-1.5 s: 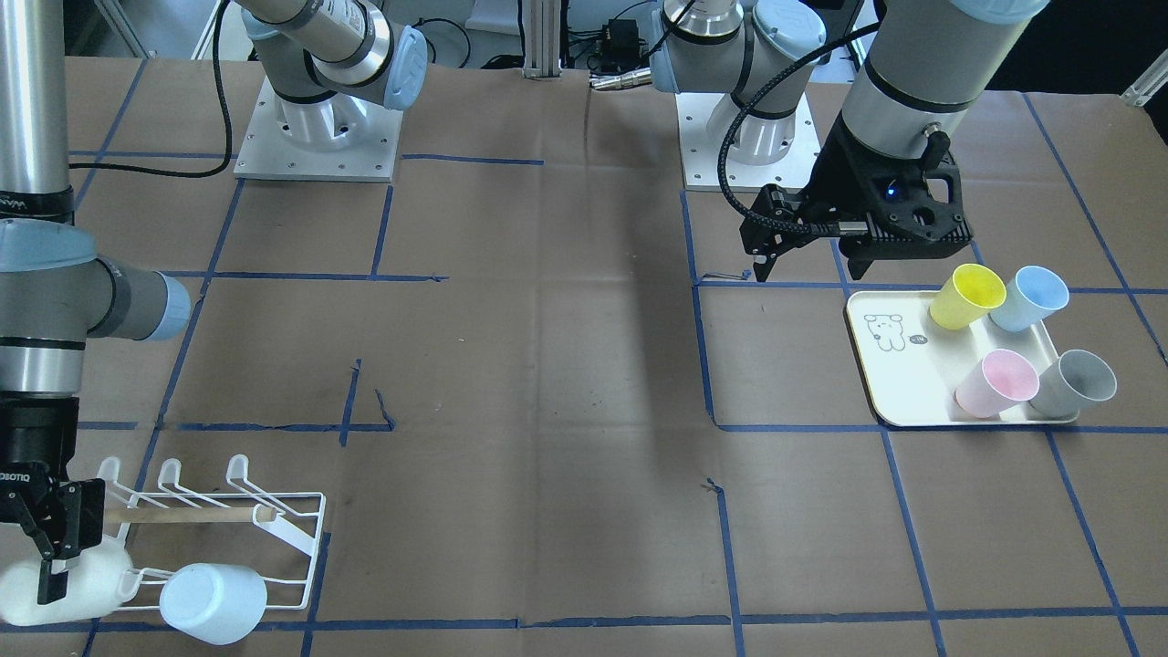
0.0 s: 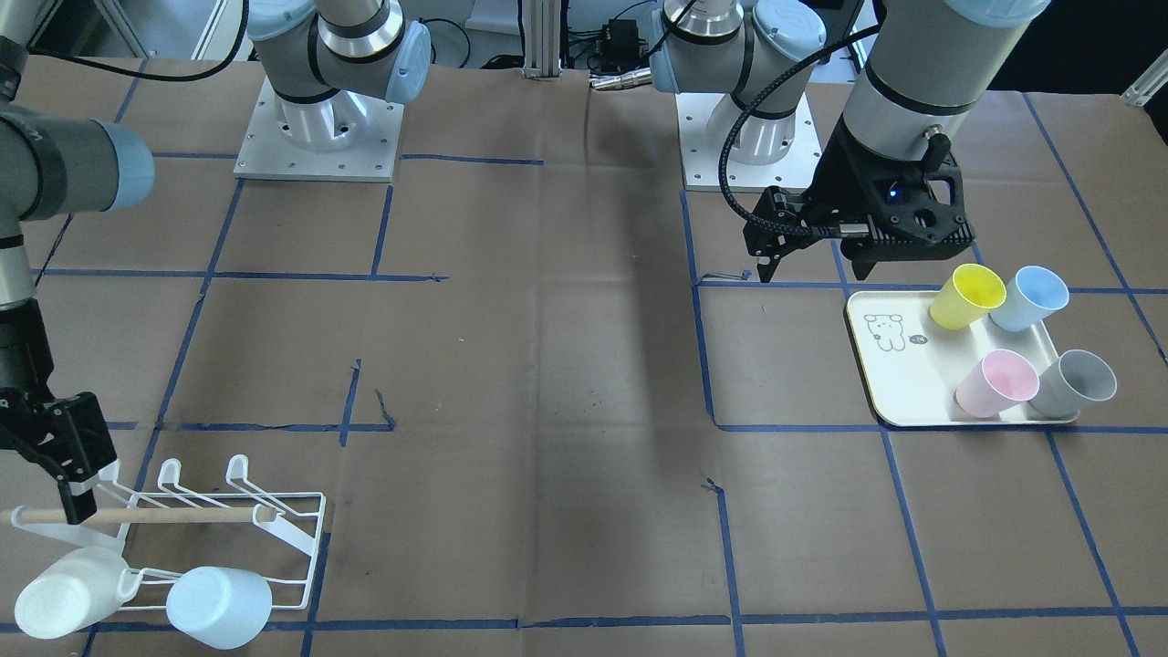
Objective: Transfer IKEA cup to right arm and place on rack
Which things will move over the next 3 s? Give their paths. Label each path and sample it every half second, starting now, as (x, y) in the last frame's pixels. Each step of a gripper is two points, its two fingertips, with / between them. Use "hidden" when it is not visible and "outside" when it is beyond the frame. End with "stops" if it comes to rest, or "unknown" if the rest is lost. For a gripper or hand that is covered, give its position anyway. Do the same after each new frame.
robot's right gripper: (78, 522)/outside (215, 412)/(121, 407) (289, 296)/(203, 293) (317, 248)/(230, 245) (338, 257)/(246, 254) stops

